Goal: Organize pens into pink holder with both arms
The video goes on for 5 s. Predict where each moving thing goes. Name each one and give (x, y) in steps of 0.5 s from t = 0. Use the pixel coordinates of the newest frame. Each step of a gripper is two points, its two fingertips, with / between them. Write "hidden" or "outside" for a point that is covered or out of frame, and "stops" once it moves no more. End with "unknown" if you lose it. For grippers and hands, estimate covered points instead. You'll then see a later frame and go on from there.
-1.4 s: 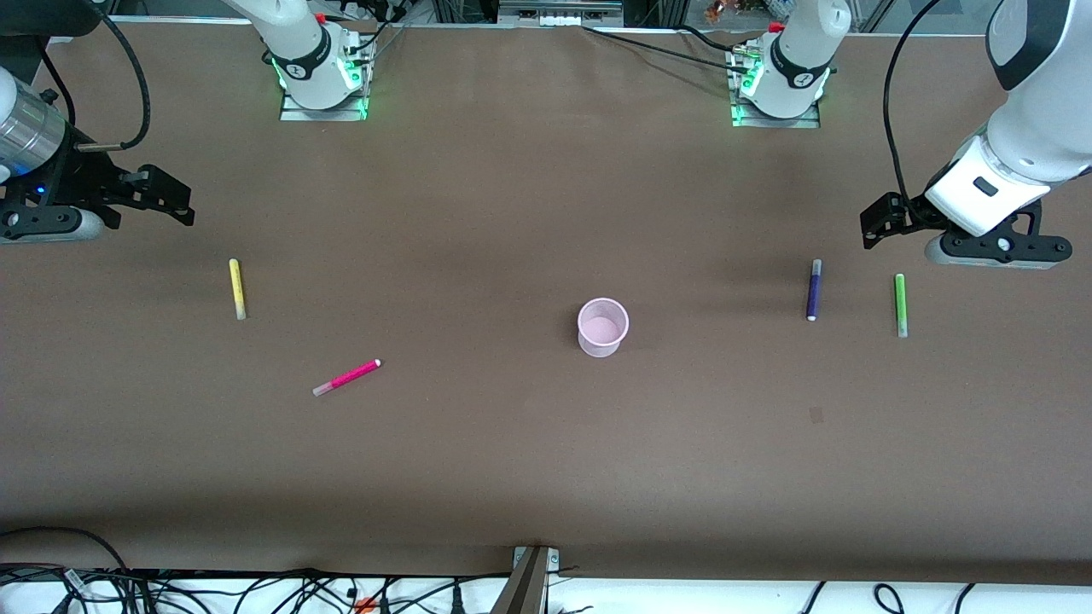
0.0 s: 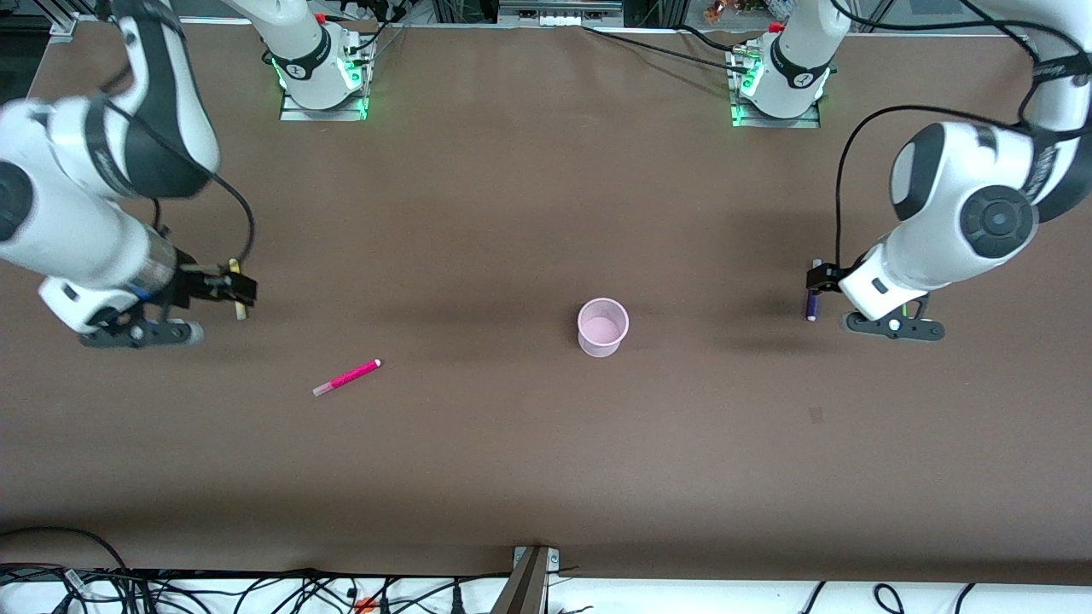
pink pen: (346, 377) (346, 377) (346, 377) (346, 377) (396, 370) (491, 310) (578, 286) (617, 285) (614, 300) (612, 313) (610, 321)
purple pen: (814, 290) hidden (814, 290) (807, 288) (809, 290) hidden (791, 284) (780, 281) (725, 290) (684, 298) (678, 301)
robot's left gripper: (815, 288)/(869, 295) (790, 287)/(836, 296) (791, 300)/(817, 305) (799, 309)/(807, 311) (801, 310)/(809, 312) (772, 302)/(781, 307) (778, 302)/(785, 309) (770, 293)/(774, 303) (704, 281)/(704, 292) (673, 293)/(672, 305) (665, 295)/(663, 306)
robot's right gripper: (191, 304)/(250, 303) (300, 347)/(340, 366) (343, 357)/(371, 381) (360, 365)/(373, 377) (412, 347)/(418, 353) (505, 292)/(509, 300) (596, 264)/(599, 274) (636, 264)/(638, 273) (634, 276)/(636, 285) (632, 291)/(634, 299) (632, 292)/(634, 301)

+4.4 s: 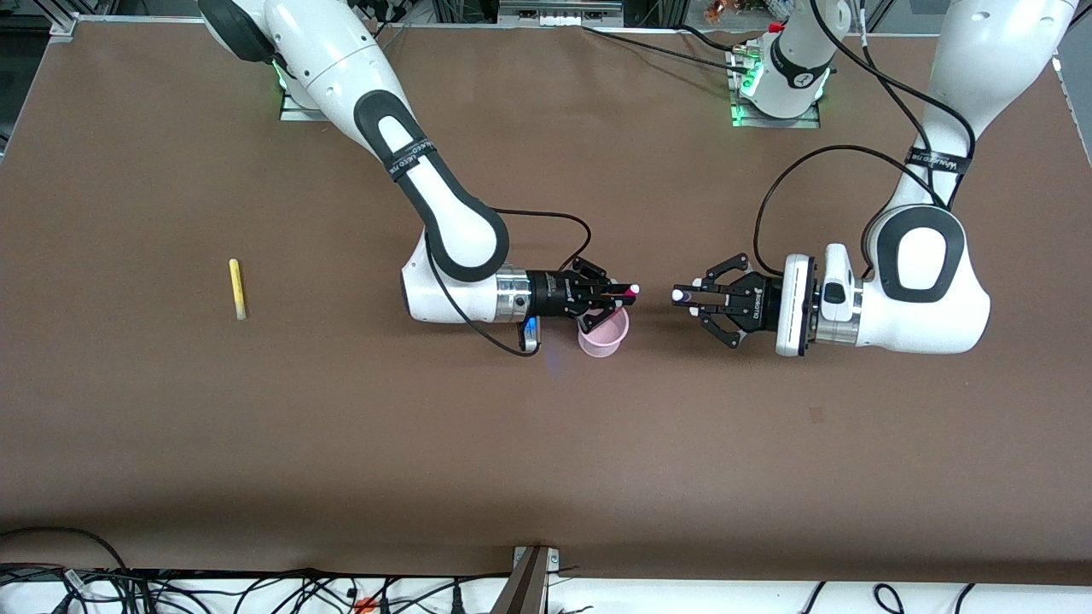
purple pen: (686, 297) (680, 300) (669, 304) (641, 311) (603, 318) (596, 324) stops
robot's left gripper: (675, 289)/(674, 301) (665, 294)/(664, 306) (665, 295)/(663, 307) (629, 301)/(628, 313) (589, 310)/(589, 321) (585, 309)/(586, 331) (600, 275)/(601, 329) (669, 253)/(673, 307) (753, 240)/(780, 289) (821, 255)/(874, 289) (860, 249)/(924, 278)
robot's right gripper: (633, 290)/(635, 298) (632, 292)/(634, 300) (625, 283)/(634, 315) (554, 308)/(573, 346) (353, 322)/(374, 353) (236, 287)/(280, 304) (158, 227)/(221, 230) (120, 179)/(184, 179) (99, 179)/(169, 179) (82, 180)/(154, 181) (100, 186)/(173, 185)

